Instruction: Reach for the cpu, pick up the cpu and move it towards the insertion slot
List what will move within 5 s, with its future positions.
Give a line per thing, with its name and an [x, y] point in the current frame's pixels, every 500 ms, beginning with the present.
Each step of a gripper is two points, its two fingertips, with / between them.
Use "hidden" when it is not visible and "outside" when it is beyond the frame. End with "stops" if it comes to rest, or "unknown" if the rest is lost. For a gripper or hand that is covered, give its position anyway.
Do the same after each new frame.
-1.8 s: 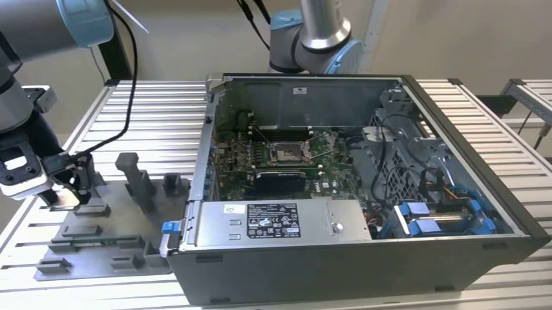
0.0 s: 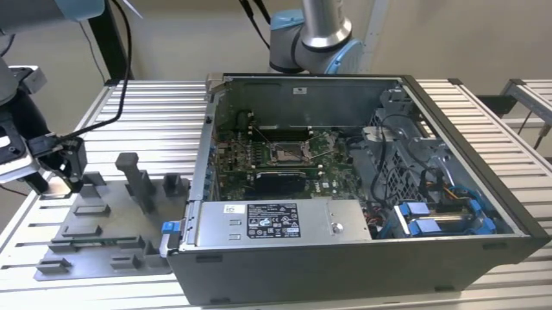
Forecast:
square silver CPU: [57, 188] [53, 183] [50, 179] [46, 175] [41, 170] [37, 165] [32, 160] [26, 153] [21, 146] [16, 140] [15, 137]
gripper: [58, 188]/[58, 188] [56, 184]/[56, 184] [52, 180]/[52, 180] [49, 175]/[49, 175] [45, 170]/[45, 170] [42, 165]/[42, 165] [38, 160]/[38, 160] [33, 153]/[33, 153] [29, 147]/[29, 147] [24, 141]/[24, 141] [23, 139]/[23, 139]

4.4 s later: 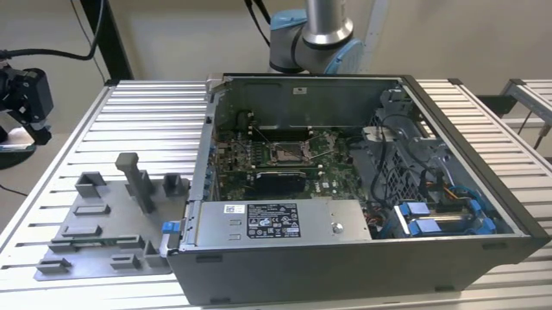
square silver CPU: [16, 140] [15, 138] [15, 136] [15, 135] [15, 134] [23, 134] [34, 134] [47, 133] [59, 133] [71, 132] [84, 132]
gripper: [25, 141]/[25, 141] [23, 139]/[23, 139] [21, 136]/[21, 136] [21, 136]/[21, 136] [22, 136]/[22, 136] [30, 136]/[30, 136] [42, 136]/[42, 136] [55, 136]/[55, 136] [67, 136]/[67, 136] [79, 136]/[79, 136] [90, 136]/[90, 136]

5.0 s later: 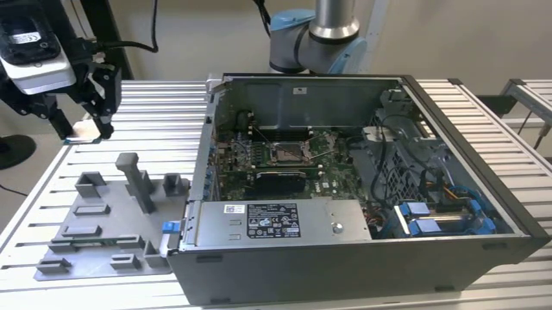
square silver CPU: [84, 132] [94, 132] [104, 131] [114, 131] [124, 131] [132, 131] [139, 130] [146, 130] [154, 130] [162, 130] [172, 129]
gripper: [90, 136]/[90, 136] [102, 136]/[102, 136] [112, 136]/[112, 136] [120, 136]/[120, 136] [130, 136]/[130, 136] [136, 136]/[136, 136] [146, 136]/[146, 136] [152, 136]/[152, 136] [158, 136]/[158, 136] [166, 136]/[166, 136] [178, 136]/[178, 136]

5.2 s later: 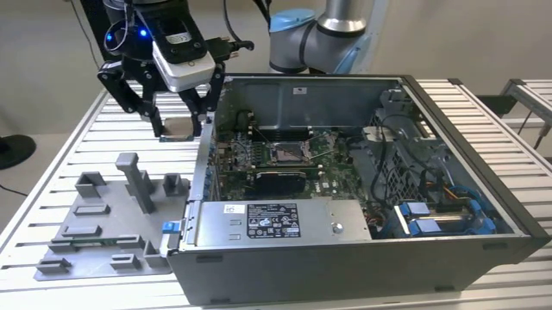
square silver CPU: [177, 129] [190, 129] [203, 129] [216, 128] [228, 128] [240, 128] [251, 128] [262, 127] [272, 127] [281, 127] [292, 126]
gripper: [182, 136]/[182, 136] [195, 135]/[195, 135] [208, 135]/[208, 135] [220, 135]/[220, 135] [233, 135]/[233, 135] [245, 135]/[245, 135] [254, 135]/[254, 135] [263, 135]/[263, 135] [271, 135]/[271, 135] [280, 135]/[280, 135] [293, 135]/[293, 135]

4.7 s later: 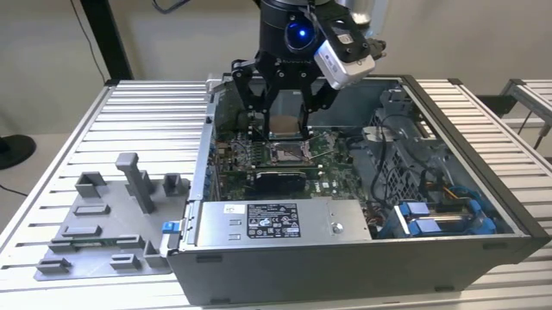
square silver CPU: [285, 127] [296, 126] [306, 125] [314, 125] [314, 125] [315, 125] [315, 125] [315, 123] [313, 120] [312, 115] [311, 111]
gripper: [285, 135]/[285, 135] [298, 135]/[298, 135] [305, 135]/[305, 135] [312, 135]/[312, 135] [314, 135]/[314, 135] [314, 135]/[314, 135] [314, 134]/[314, 134] [314, 132]/[314, 132] [312, 129]/[312, 129] [311, 125]/[311, 125] [310, 121]/[310, 121]

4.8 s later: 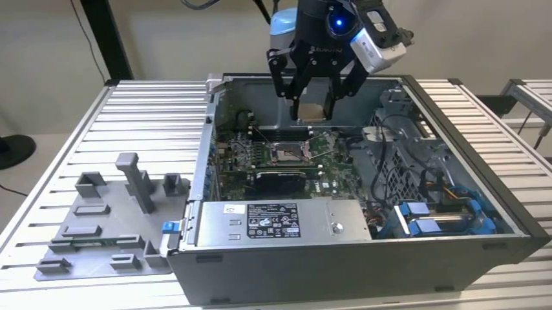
square silver CPU: [311, 113] [310, 109] [309, 106] [308, 102] [307, 101] [307, 100] [307, 99] [307, 99] [307, 98] stops
gripper: [311, 122]/[311, 122] [310, 118]/[310, 118] [308, 114]/[308, 114] [307, 110]/[307, 110] [307, 108]/[307, 108] [306, 107]/[306, 107] [306, 106]/[306, 106] stops

